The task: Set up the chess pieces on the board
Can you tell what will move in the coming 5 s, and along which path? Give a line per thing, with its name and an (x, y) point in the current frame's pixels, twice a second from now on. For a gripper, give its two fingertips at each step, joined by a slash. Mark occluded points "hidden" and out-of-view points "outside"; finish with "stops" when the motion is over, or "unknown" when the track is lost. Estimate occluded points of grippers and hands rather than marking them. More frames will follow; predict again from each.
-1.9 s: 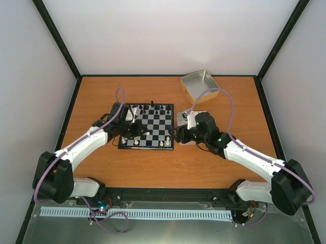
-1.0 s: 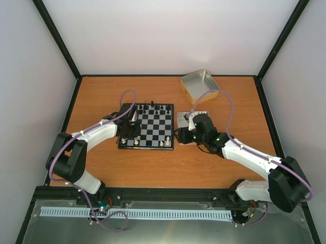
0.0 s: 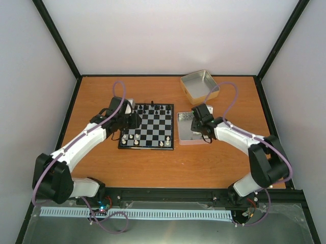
left gripper: (142, 120)/(139, 126) (142, 121)/(140, 126) (143, 121)/(141, 126) (144, 122)/(142, 127) (145, 120)/(142, 126) (143, 118)/(140, 126) (138, 119)/(135, 127) (133, 121)/(131, 128) (133, 122)/(131, 130) (133, 124)/(131, 131) (134, 125)/(131, 133)
right gripper: (193, 128)/(197, 132) (195, 127)/(199, 130) (198, 126)/(202, 128) (200, 126)/(204, 126) (184, 124)/(186, 125) (166, 125)/(168, 127) (161, 131)/(163, 132) (159, 135)/(161, 135) stops

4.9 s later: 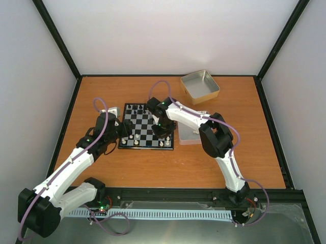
white pawn: hidden hidden (159, 134) (154, 135) (154, 136) (157, 137) hidden hidden hidden (150, 114) hidden
left gripper: (133, 125)/(131, 133) (134, 125)/(132, 133) (135, 125)/(133, 134) (135, 125)/(133, 134) (136, 125)/(134, 134) (136, 125)/(134, 134) (136, 125)/(134, 134) (136, 125)/(134, 134) (138, 126)/(136, 134) (140, 108)/(135, 117) (147, 114)/(145, 118)
right gripper: (158, 136)/(160, 137) (156, 133)/(160, 134) (158, 132)/(161, 132) (154, 133)/(157, 134) (153, 134)/(157, 135) (154, 137)/(158, 137) (154, 138)/(157, 138) (154, 139)/(157, 139) (154, 136)/(157, 137) (150, 117)/(151, 119) (147, 117)/(148, 119)

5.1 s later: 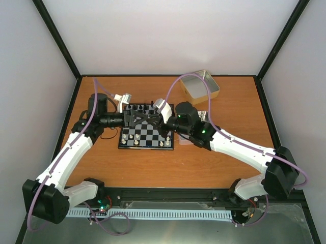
white pawn: hidden hidden (140, 123) (141, 128) hidden hidden hidden (143, 137) stops
left gripper: (149, 116)/(147, 119) (148, 118)/(146, 120) (143, 119)/(141, 122) (142, 126)/(140, 129) (144, 133)/(142, 135) (145, 136)/(142, 137) (145, 128)/(141, 133) (143, 119)/(140, 126) stops
right gripper: (146, 118)/(147, 120) (146, 122)/(147, 127) (147, 128)/(151, 132) (155, 129)/(160, 136) (159, 128)/(163, 136) (159, 128)/(163, 136) (170, 125)/(173, 132) (186, 121)/(190, 126) (194, 123)/(199, 125) (200, 126)/(205, 126) (203, 125)/(206, 125)

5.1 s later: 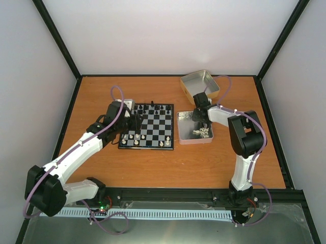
white pawn: (205, 126) hidden (166, 116) (157, 120) (154, 121) (154, 121) (154, 122) (154, 119) (153, 118) (155, 117) (155, 115)
left gripper: (144, 118)/(141, 126) (144, 116)/(141, 124) (148, 112)/(145, 117) (156, 113)/(153, 117) (156, 117)/(154, 121) (156, 119)/(154, 122) (155, 120)/(154, 122) (155, 115)/(153, 118) (155, 114)/(153, 117) (155, 114)/(153, 117) (153, 114)/(150, 118)
right gripper: (203, 125)/(206, 125) (185, 119)/(187, 121) (165, 117)/(166, 119) (157, 120)/(157, 123) (154, 120)/(155, 123) (153, 121)/(154, 124) (154, 122)/(153, 126) (155, 118)/(155, 121) (155, 117)/(155, 119) stops

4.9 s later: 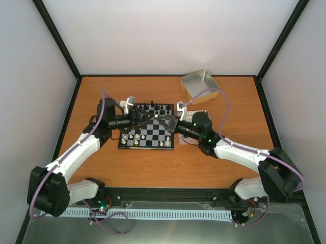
white pawn: (156, 116) hidden hidden hidden hidden hidden (150, 137) stops
left gripper: (154, 114)/(152, 118) (139, 113)/(136, 120) (126, 111)/(124, 121) (125, 111)/(124, 121) (125, 111)/(124, 121) (126, 111)/(124, 121) (127, 112)/(125, 122) (128, 112)/(126, 123) (128, 113)/(127, 123) (129, 113)/(128, 123) (133, 114)/(130, 123)
right gripper: (156, 116)/(157, 119) (151, 128)/(154, 129) (148, 139)/(151, 139) (148, 139)/(151, 139) (147, 138)/(151, 138) (156, 134)/(161, 135) (189, 128)/(194, 130) (192, 132)/(197, 133) (194, 133)/(199, 133) (194, 129)/(197, 130) (190, 125)/(193, 126)

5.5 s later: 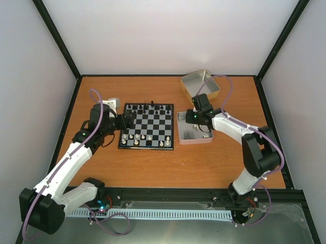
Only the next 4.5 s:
white pawn: hidden (163, 119) (154, 127) (154, 128) (153, 128) (153, 127) (154, 128) (157, 131) (164, 133) (157, 128)
left gripper: (137, 114)/(133, 124) (153, 117)/(151, 122) (155, 122)/(153, 126) (155, 125)/(153, 128) (155, 125)/(153, 127) (154, 123)/(152, 125) (153, 121)/(151, 124) (151, 120)/(149, 123) (148, 118)/(145, 122) (145, 121)/(143, 125)
right gripper: (186, 119)/(188, 122) (164, 120)/(165, 123) (155, 127)/(155, 130) (154, 127)/(154, 131) (153, 128)/(153, 131) (152, 127)/(153, 130) (151, 126)/(153, 129) (154, 126)/(157, 129) (161, 128)/(165, 131) (158, 126)/(161, 129)

